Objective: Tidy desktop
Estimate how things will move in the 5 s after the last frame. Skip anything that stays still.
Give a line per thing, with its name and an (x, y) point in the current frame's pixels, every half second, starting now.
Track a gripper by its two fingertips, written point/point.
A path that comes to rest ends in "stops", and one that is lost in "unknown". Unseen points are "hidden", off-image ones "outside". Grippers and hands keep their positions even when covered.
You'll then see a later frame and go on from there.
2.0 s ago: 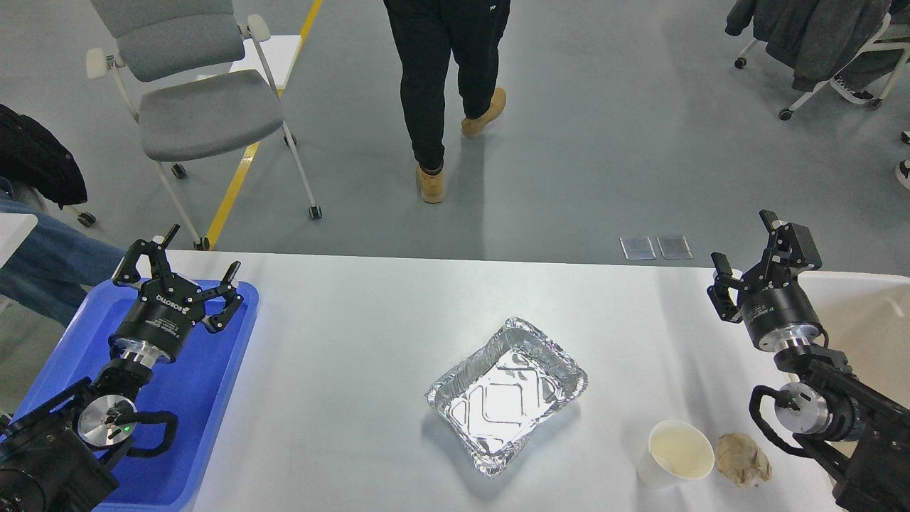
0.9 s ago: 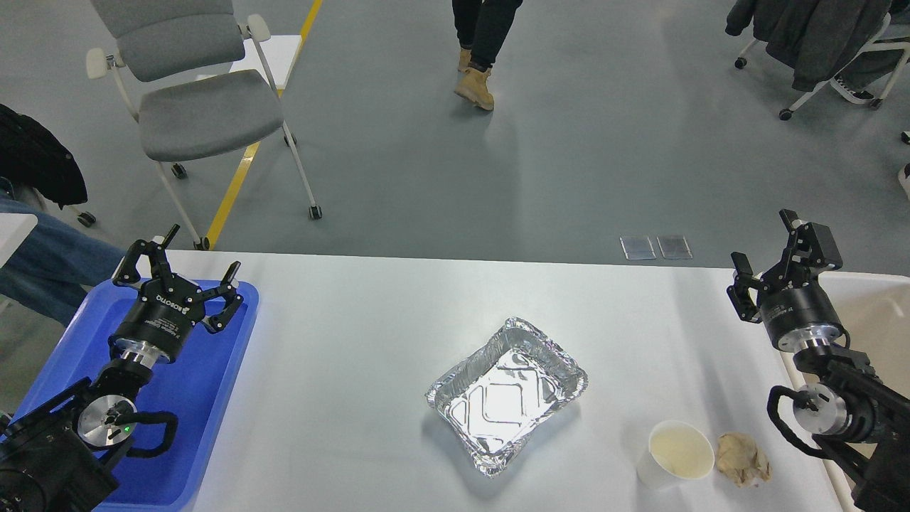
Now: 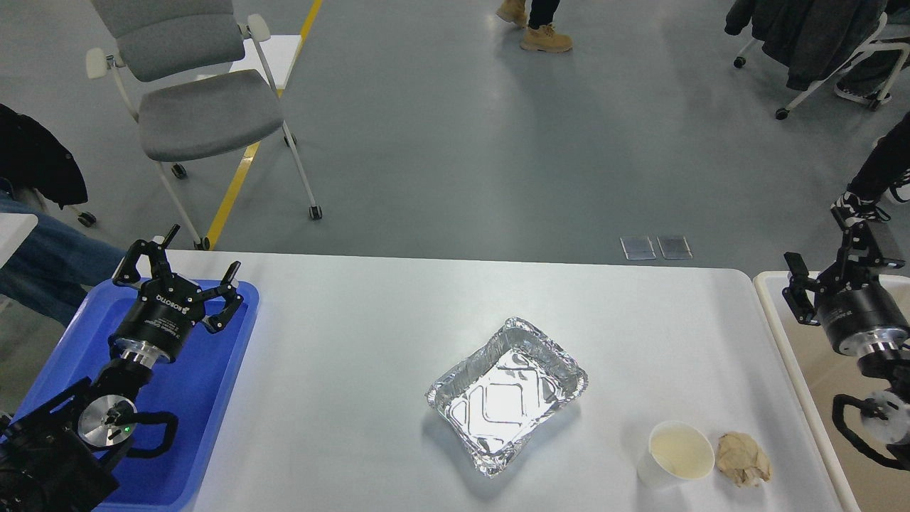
robot's right gripper: (852, 206)/(806, 247) outside outside outside outside outside outside (851, 279)/outside (760, 266)/(817, 255) (717, 296)/(776, 301) (756, 317)/(823, 333)

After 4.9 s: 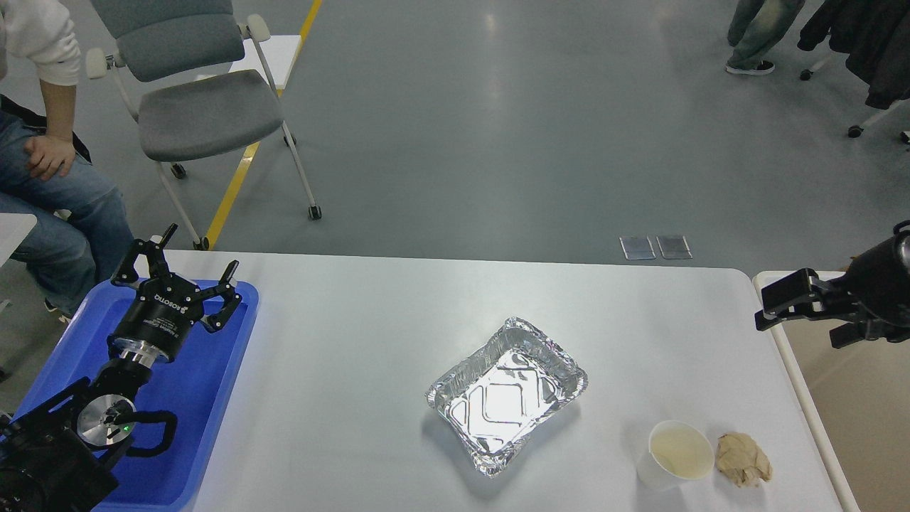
white paper cup: (675, 455) (675, 455) (675, 455) (675, 455) (675, 455) (675, 455) (681, 446) (689, 399) (691, 320) (692, 241) (820, 187)
robot's right gripper: (750, 309)/(816, 326) (739, 335)/(806, 343) (723, 358)/(787, 360) (688, 399)/(746, 403) (655, 430)/(707, 436) (668, 438)/(685, 440) (685, 439)/(685, 439) (694, 390)/(694, 390) (700, 292)/(700, 292) (696, 223)/(696, 223) (809, 178)/(809, 178)

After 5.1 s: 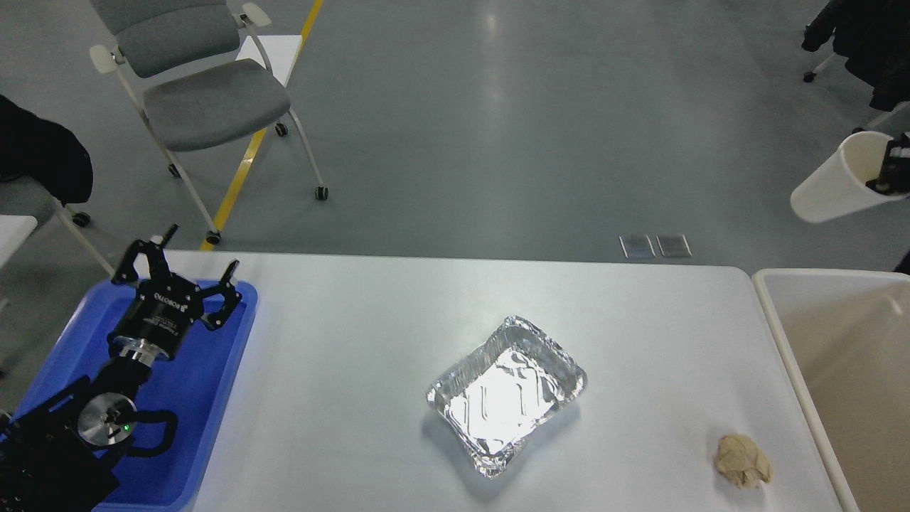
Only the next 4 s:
white paper cup: (847, 178) hidden hidden (897, 381) hidden hidden hidden hidden hidden
robot's right gripper: (853, 175)/(853, 175) outside outside outside outside outside (831, 147)/(897, 171) (741, 199)/(810, 216) (692, 285)/(762, 294)

